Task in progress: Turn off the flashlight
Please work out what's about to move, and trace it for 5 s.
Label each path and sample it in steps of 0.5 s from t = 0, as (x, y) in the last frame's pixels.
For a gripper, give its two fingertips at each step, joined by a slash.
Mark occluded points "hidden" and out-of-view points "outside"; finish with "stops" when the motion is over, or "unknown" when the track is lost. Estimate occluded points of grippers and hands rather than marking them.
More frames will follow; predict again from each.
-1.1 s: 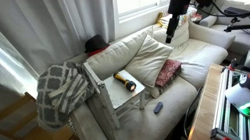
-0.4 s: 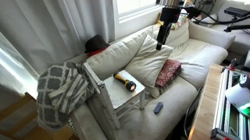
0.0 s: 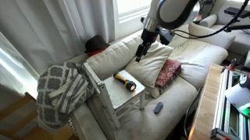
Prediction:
gripper: (143, 56)/(137, 62) (140, 56)/(135, 62) (138, 71)/(134, 75) (132, 75)/(131, 76) (128, 78)/(128, 78) stops

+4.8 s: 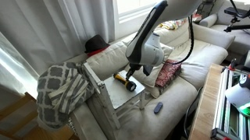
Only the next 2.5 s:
gripper: (127, 79)/(127, 80) (128, 77)/(128, 77) (129, 73)/(126, 75) (139, 70)/(135, 75) (148, 63)/(144, 68) (158, 57)/(154, 64)

